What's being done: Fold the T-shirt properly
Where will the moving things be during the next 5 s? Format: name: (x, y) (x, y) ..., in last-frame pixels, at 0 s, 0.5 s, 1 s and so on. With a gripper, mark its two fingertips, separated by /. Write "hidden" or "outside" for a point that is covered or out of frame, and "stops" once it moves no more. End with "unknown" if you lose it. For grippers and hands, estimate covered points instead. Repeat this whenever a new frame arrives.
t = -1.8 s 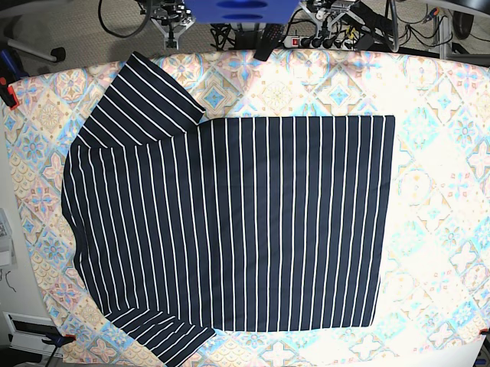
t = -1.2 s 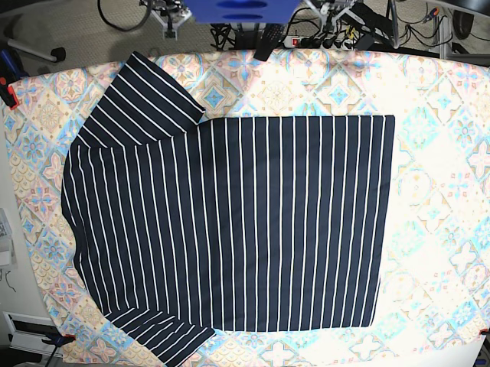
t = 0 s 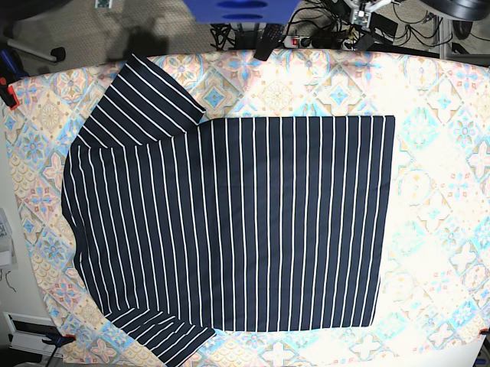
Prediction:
robot's left gripper: (355, 12)/(354, 12) (358, 72)/(357, 72) (377, 107)/(371, 111) (371, 105)/(362, 114) (367, 123)/(360, 131) (363, 123)/(363, 123) (363, 122)/(362, 122) (362, 122)/(362, 122) (363, 122)/(362, 122) (362, 122)/(362, 122) (362, 114)/(362, 115)
robot's right gripper: outside (90, 27)/(90, 27) (102, 44)/(102, 44) (101, 49)/(101, 49) (101, 49)/(101, 49) (123, 63)/(110, 63) (126, 88)/(113, 88) (129, 81)/(116, 80) (118, 78)/(105, 77) (136, 81)/(124, 81) (131, 71)/(131, 71)

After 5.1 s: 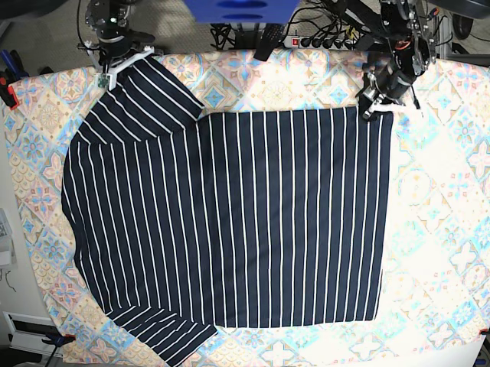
navy striped T-shirt: (221, 213) (221, 206) (221, 206) (221, 207) (221, 207) (222, 207) (223, 206) (227, 190) (232, 178) (233, 186) (234, 193)
robot's left gripper: (363, 107)/(362, 107) (363, 98)/(362, 99) (363, 98)/(362, 99) (362, 99)/(361, 100) (362, 102)/(362, 102) (362, 102)/(362, 102) (363, 97)/(362, 98) (369, 77)/(368, 77) (376, 64)/(376, 64) (380, 58)/(380, 59) (385, 91)/(384, 91)
robot's right gripper: (128, 63)/(128, 63) (124, 57)/(118, 57) (119, 71)/(108, 70) (124, 75)/(106, 71) (132, 80)/(124, 79) (131, 79)/(131, 79) (132, 71)/(131, 71) (124, 59)/(124, 59) (109, 55)/(108, 55) (109, 54)/(109, 54) (107, 79)/(107, 79)

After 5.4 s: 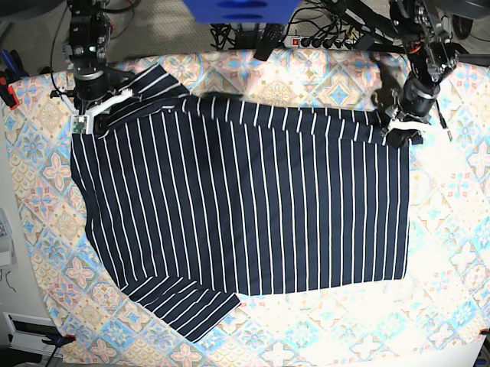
navy striped T-shirt: (235, 200) (236, 210) (236, 214) (236, 215) (236, 216) (236, 216) (236, 216) (236, 216) (236, 216) (236, 208) (237, 190)
robot's left gripper: (390, 141)/(390, 142) (389, 156)/(389, 156) (391, 168)/(390, 168) (388, 162)/(388, 163) (394, 153)/(381, 165) (400, 135)/(385, 148) (395, 122)/(381, 135) (385, 132)/(382, 135) (383, 132)/(383, 133) (383, 132)/(383, 133) (383, 126)/(382, 127)
robot's right gripper: (104, 121)/(103, 121) (102, 155)/(102, 155) (102, 178)/(102, 178) (117, 187)/(116, 187) (122, 182)/(117, 181) (108, 153)/(97, 151) (110, 140)/(98, 138) (109, 135)/(98, 134) (106, 137)/(90, 129) (106, 149)/(97, 143) (101, 137)/(101, 137)

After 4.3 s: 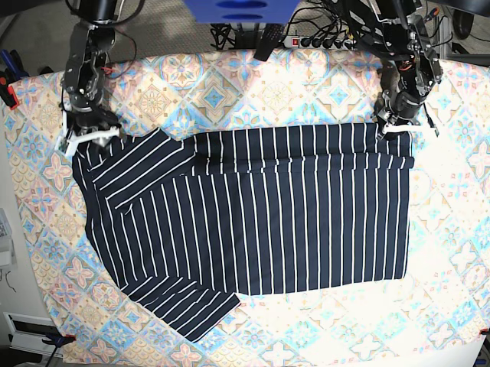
navy striped T-shirt: (236, 216) (237, 197) (238, 179) (239, 161) (238, 157) stops
robot's left gripper: (383, 132)/(382, 133) (383, 131)/(382, 132) (385, 105)/(384, 106) (388, 71)/(387, 71) (389, 65)/(386, 67) (410, 74)/(400, 82) (419, 139)/(409, 147) (428, 176)/(419, 186) (414, 188)/(405, 197) (415, 185)/(407, 194) (410, 182)/(402, 191)
robot's right gripper: (109, 145)/(95, 136) (102, 146)/(101, 145) (99, 118)/(98, 118) (87, 82)/(86, 82) (83, 78)/(80, 76) (58, 77)/(54, 75) (72, 148)/(67, 146) (101, 181)/(97, 180) (108, 187)/(103, 186) stops

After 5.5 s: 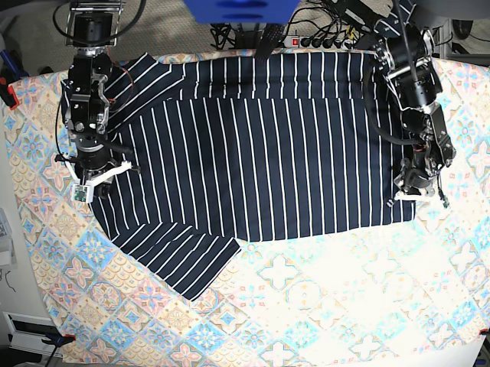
robot's left gripper: (398, 182)/(394, 186) (390, 175)/(389, 176) (397, 166)/(397, 166) (402, 164)/(402, 164) (402, 165)/(402, 165) (402, 165)/(402, 165) (402, 165)/(402, 165) (407, 162)/(407, 162) (406, 162)/(406, 162) (406, 161)/(406, 162) (434, 169)/(434, 169)
robot's right gripper: (107, 187)/(102, 186) (107, 198)/(102, 197) (107, 216)/(102, 214) (111, 229)/(91, 222) (127, 225)/(105, 223) (136, 211)/(123, 212) (124, 215)/(124, 215) (112, 210)/(108, 210) (113, 216)/(93, 217) (117, 210)/(108, 211) (115, 206)/(115, 206)

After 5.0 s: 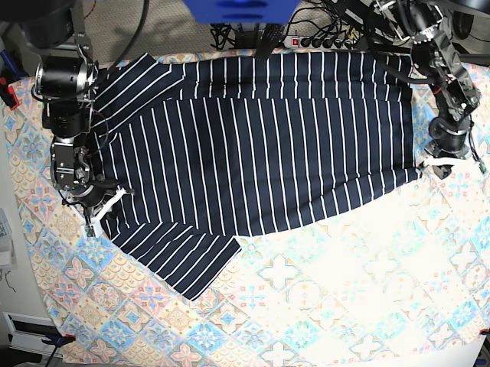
robot's left gripper: (437, 170)/(437, 170) (444, 165)/(436, 175) (419, 173)/(410, 181) (416, 176)/(407, 184) (418, 178)/(409, 186) (415, 164)/(407, 172) (404, 171)/(404, 171) (409, 176)/(408, 177) stops
robot's right gripper: (115, 206)/(115, 206) (115, 207)/(115, 207) (116, 207)/(115, 207) (120, 207)/(120, 207) (120, 207)/(120, 207) (120, 207)/(120, 207) (120, 209)/(120, 209) (117, 222)/(115, 222) (118, 219)/(99, 221) (116, 207)/(107, 208) (113, 214)/(103, 215)

